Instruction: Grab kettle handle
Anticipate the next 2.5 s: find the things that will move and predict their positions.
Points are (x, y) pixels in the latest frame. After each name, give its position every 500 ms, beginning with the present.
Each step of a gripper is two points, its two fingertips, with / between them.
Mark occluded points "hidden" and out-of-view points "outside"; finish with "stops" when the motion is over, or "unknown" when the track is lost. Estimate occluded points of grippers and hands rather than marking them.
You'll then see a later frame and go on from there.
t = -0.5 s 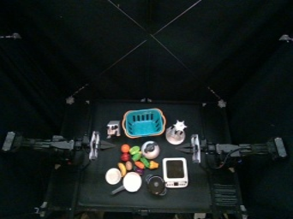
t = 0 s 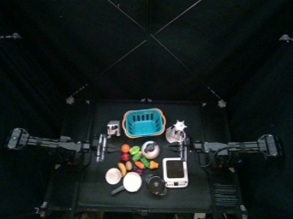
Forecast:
right gripper: (163, 147)/(163, 148) (154, 144)/(154, 148) (147, 143)/(147, 152) (146, 142)/(146, 151) (145, 143)/(145, 150) (145, 145)/(145, 148)

